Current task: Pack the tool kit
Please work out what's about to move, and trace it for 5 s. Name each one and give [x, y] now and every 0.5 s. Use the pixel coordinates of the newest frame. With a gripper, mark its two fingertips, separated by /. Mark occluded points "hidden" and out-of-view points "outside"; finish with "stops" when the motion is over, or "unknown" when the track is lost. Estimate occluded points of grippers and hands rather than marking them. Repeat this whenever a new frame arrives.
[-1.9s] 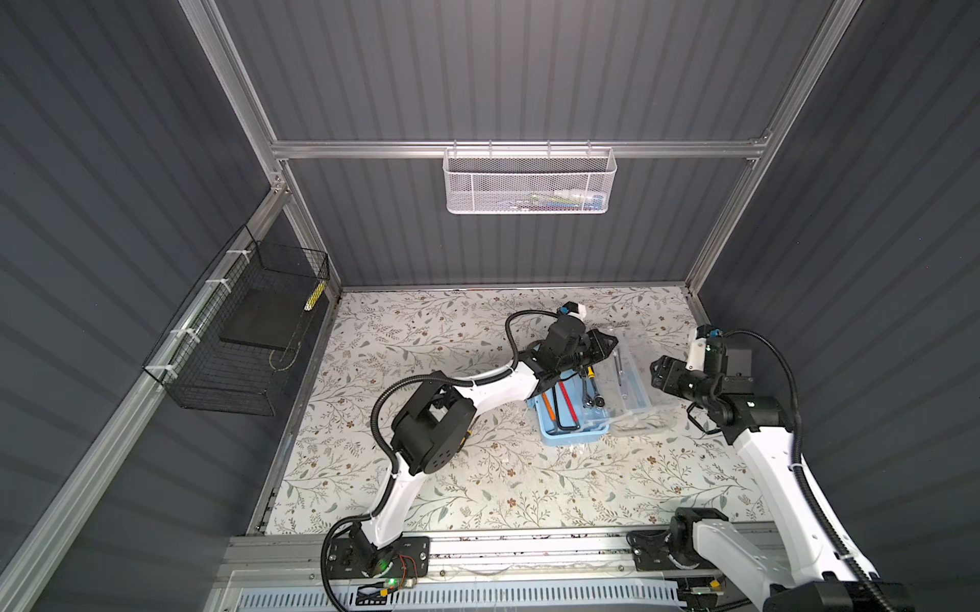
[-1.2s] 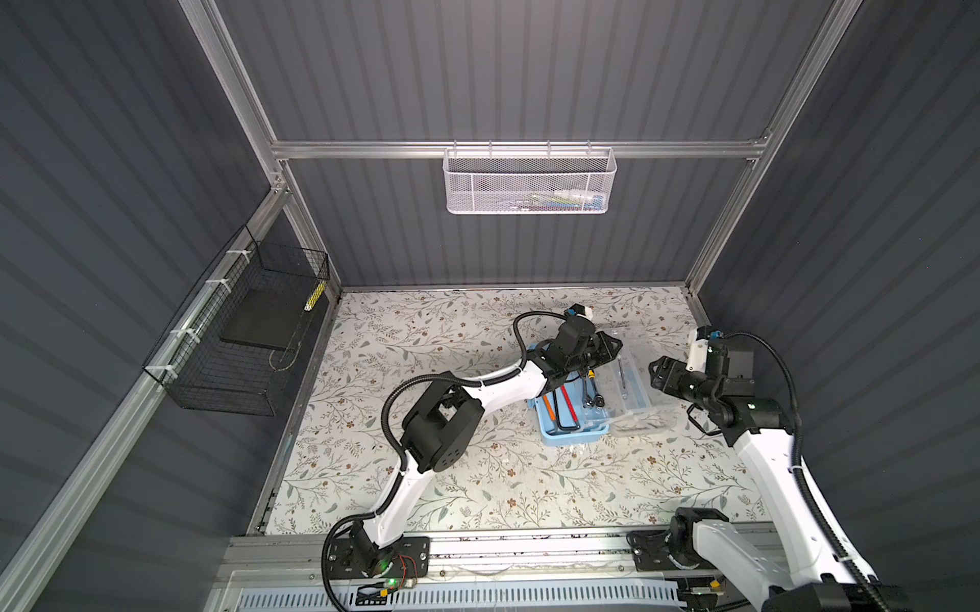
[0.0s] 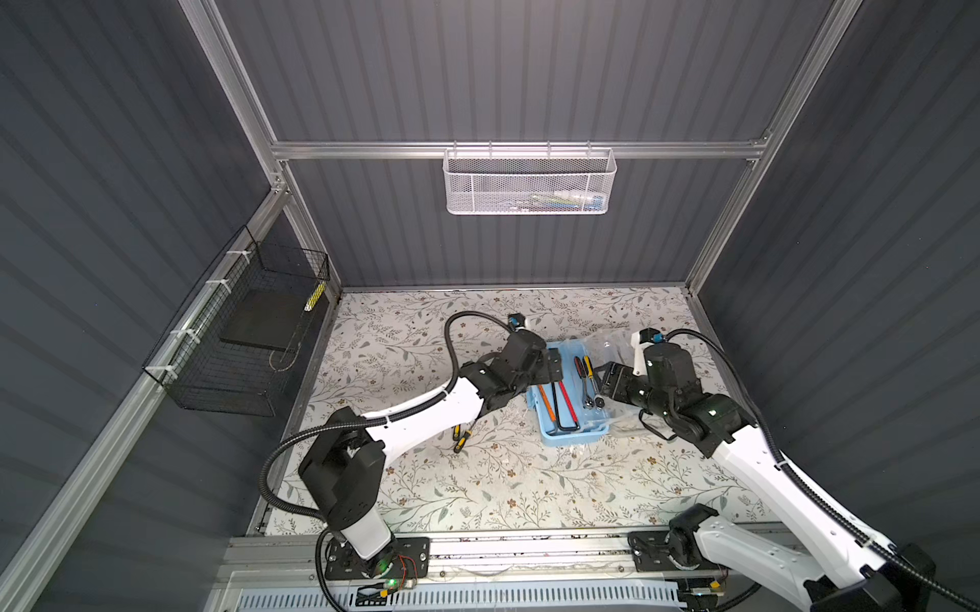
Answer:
black and yellow screwdriver: [458, 425] hidden hidden hidden [514, 372] [528, 375] [543, 379] [557, 380] [626, 354] [646, 365] [653, 373]
robot's left gripper: [519, 361]/[557, 357] [444, 411]/[476, 408] [444, 426]/[462, 424] [460, 422]/[463, 422] [508, 386]/[512, 385] [547, 391]/[551, 392] [555, 391]/[559, 391] [550, 390]/[561, 391] [479, 392]/[517, 391] [443, 423]/[480, 424] [449, 430]/[480, 431]
robot's right gripper: [595, 370]/[619, 376] [591, 369]/[617, 377] [595, 369]/[622, 376] [596, 369]/[623, 376] [566, 368]/[588, 372] [556, 368]/[571, 372] [551, 364]/[560, 366] [552, 362]/[553, 362] [623, 336]/[624, 336] [648, 346]/[649, 346] [640, 353]/[651, 352]

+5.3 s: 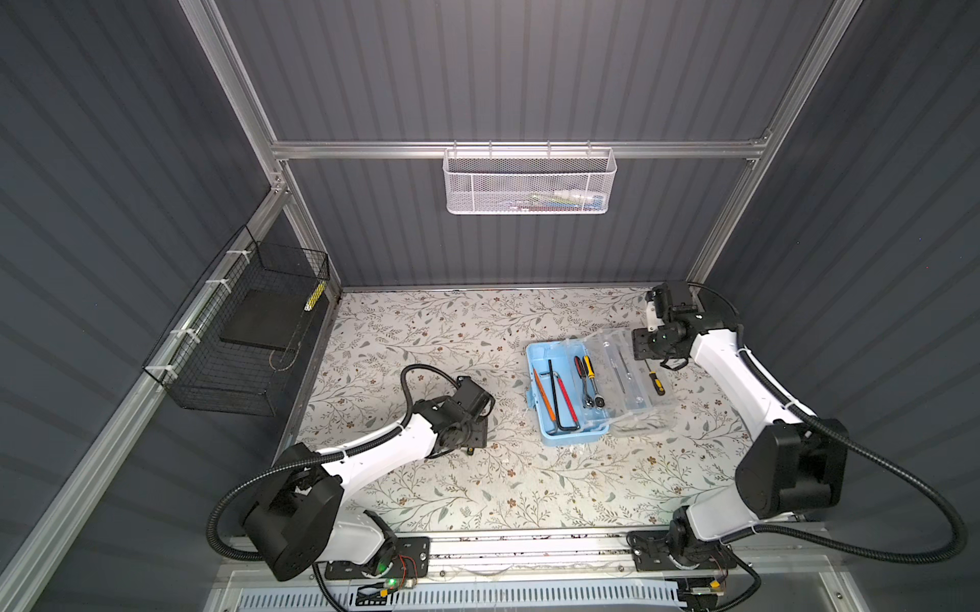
black and yellow screwdriver: [475, 433] [488, 415] [505, 393] [556, 383] [573, 374] [585, 368] [616, 363] [642, 366] [644, 372] stops
robot's left gripper: [456, 431]/[482, 433] [469, 445]/[475, 445] [499, 419]/[505, 420] [557, 405]/[562, 406] [567, 400]/[572, 400] [567, 395]/[581, 398] [531, 387]/[568, 391] [513, 396]/[551, 399] [512, 399]/[550, 402] [512, 402]/[549, 405] [523, 412]/[543, 413]
robot's right gripper: [635, 346]/[659, 345] [631, 336]/[661, 338] [593, 351]/[613, 356] [561, 357]/[574, 360] [562, 356]/[572, 360] [569, 363]/[570, 363] [622, 345]/[622, 346] [638, 352]/[638, 352] [637, 353]/[638, 353] [631, 353]/[656, 349] [633, 357]/[671, 361]

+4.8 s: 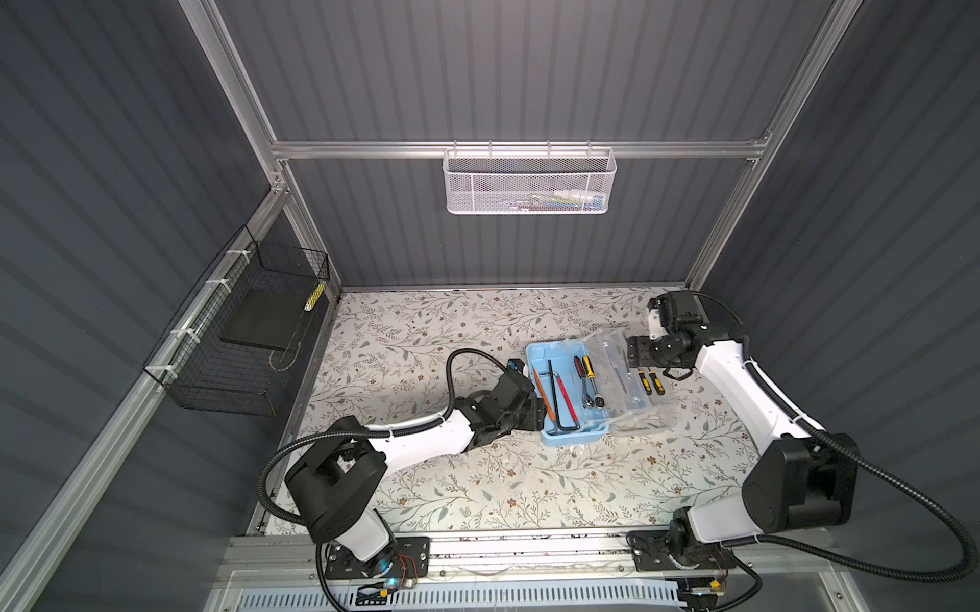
black and yellow screwdriver: [654, 375] [654, 375] [655, 376] [647, 372] [631, 366] [622, 366] stops
black and yellow screwdriver: [642, 375] [642, 375] [643, 376] [635, 371] [619, 366] [610, 366] stops
thin clear-handled screwdriver: [619, 372] [619, 372] [621, 374] [619, 373] [605, 370] [596, 369] [593, 369] [592, 369] [591, 369] [591, 369] hidden
robot's left gripper: [519, 407]/[544, 409] [533, 410]/[549, 411] [540, 411]/[546, 411] [540, 408]/[545, 408] [540, 408]/[545, 408] [540, 408]/[547, 408] [539, 408]/[548, 408] [528, 404]/[550, 405] [547, 366]/[575, 370] [556, 365]/[581, 369] [562, 367]/[582, 370]
robot's right gripper: [629, 353]/[663, 353] [637, 356]/[672, 365] [630, 357]/[660, 369] [631, 357]/[657, 368] [609, 352]/[636, 360] [597, 353]/[626, 360] stops

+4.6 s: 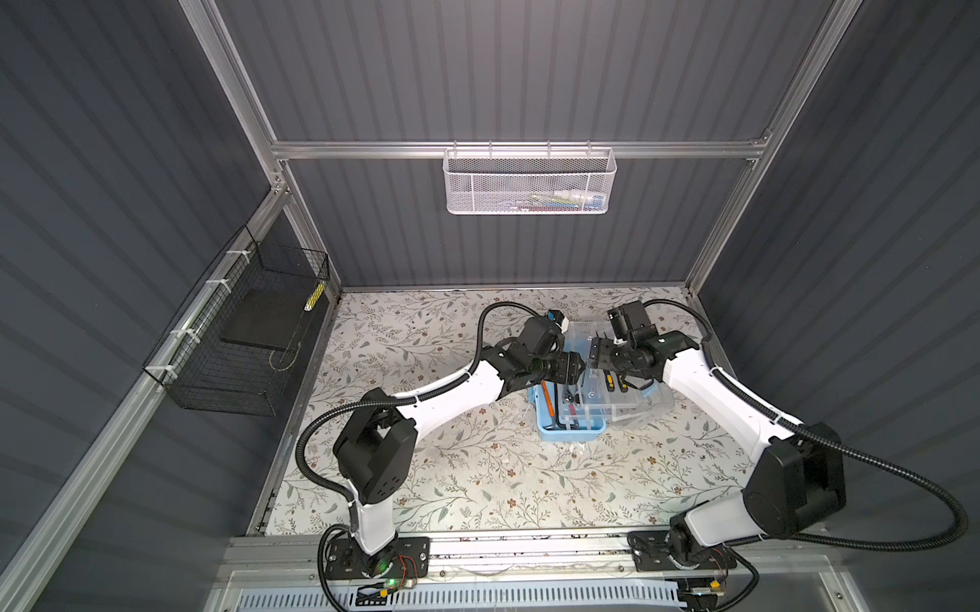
blue toolbox with clear lid: [599, 381] [599, 381] [599, 381] [599, 381] [598, 380] [592, 378] [575, 380] [570, 384] [571, 384] [577, 384] [580, 384]
black and yellow screwdriver: [620, 366] [617, 365] [614, 364] [613, 364] [612, 365] [604, 369] [584, 378] [582, 380] [585, 380] [591, 376] [594, 373]
black and yellow screwdriver: [608, 366] [605, 366] [603, 366] [602, 366] [601, 366] [593, 369] [574, 380] [575, 381] [578, 382] [584, 379] [588, 378]
robot's left gripper: [559, 363]/[584, 367] [563, 367]/[582, 370] [563, 367]/[579, 369] [562, 366]/[579, 369] [562, 366]/[578, 369] [560, 368]/[576, 370] [510, 373]/[540, 376] [501, 380]/[532, 384] [514, 394]/[539, 398] [532, 402]/[558, 408] [514, 405]/[541, 416]
robot's right gripper: [590, 354]/[622, 360] [589, 353]/[621, 359] [581, 331]/[617, 338] [623, 331]/[662, 341] [632, 351]/[667, 364] [619, 348]/[649, 362] [587, 348]/[615, 361] [588, 355]/[618, 366] [579, 368]/[606, 376] [578, 360]/[605, 364] [578, 364]/[608, 366]

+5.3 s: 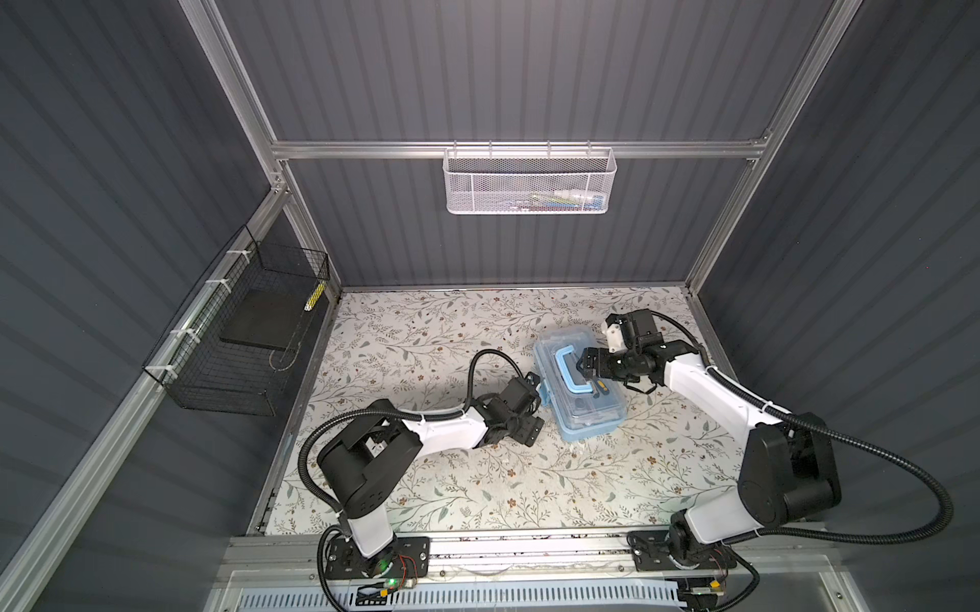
robot's left gripper: [510, 410]/[538, 427] [521, 397]/[550, 418] [516, 385]/[546, 401] [505, 381]/[535, 394] [503, 375]/[534, 387] [506, 369]/[538, 380] stops

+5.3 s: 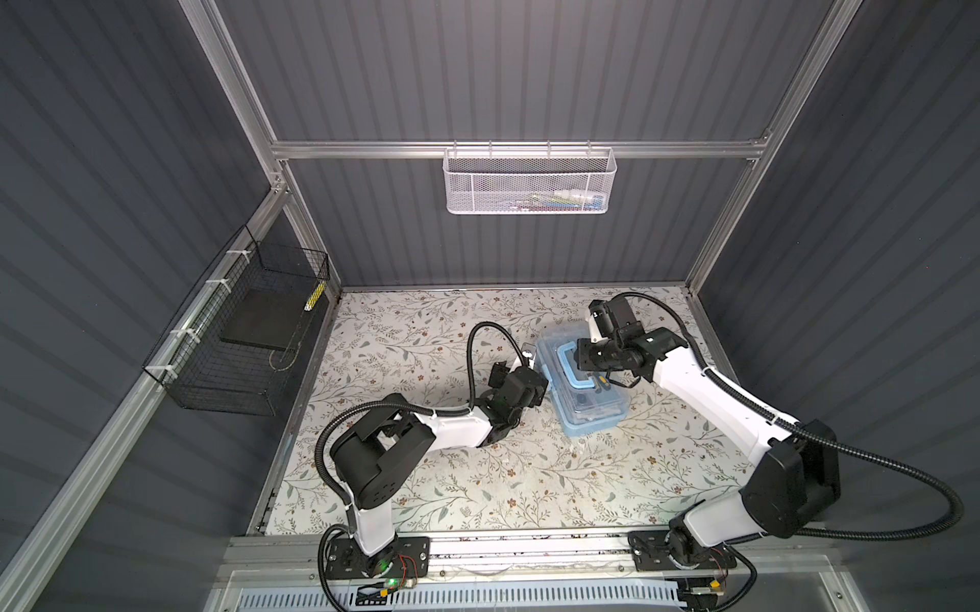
robot's right gripper: [574, 355]/[585, 355] [565, 365]/[565, 365] [553, 371]/[554, 371] [551, 372]/[551, 372] [551, 370]/[551, 370] [551, 370]/[551, 370] [550, 371]/[550, 371] [551, 371]/[551, 371] [551, 378]/[551, 378] [552, 380]/[552, 380] [552, 362]/[562, 361]

